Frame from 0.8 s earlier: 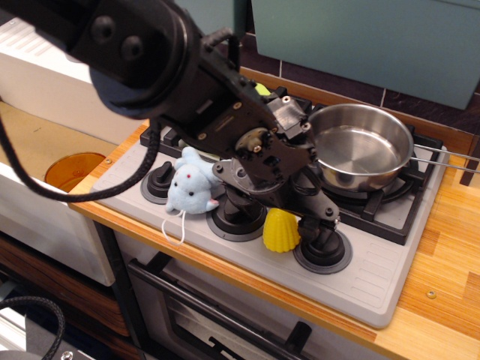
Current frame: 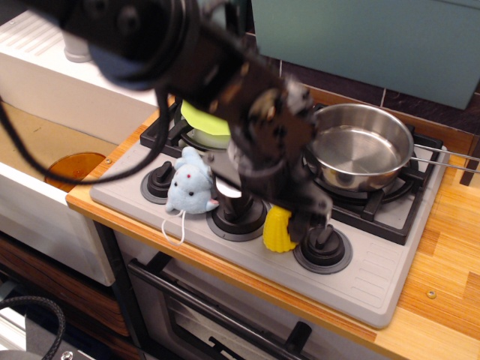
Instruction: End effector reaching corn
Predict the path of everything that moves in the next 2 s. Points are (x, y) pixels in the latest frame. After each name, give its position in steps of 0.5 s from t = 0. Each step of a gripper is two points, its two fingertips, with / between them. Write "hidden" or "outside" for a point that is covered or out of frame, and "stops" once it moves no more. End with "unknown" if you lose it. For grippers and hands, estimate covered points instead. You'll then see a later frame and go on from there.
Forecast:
black robot gripper: (233, 212)/(297, 241) (229, 148)/(291, 177) (220, 81)/(276, 108) (182, 26)/(232, 46) (142, 59)/(196, 80)

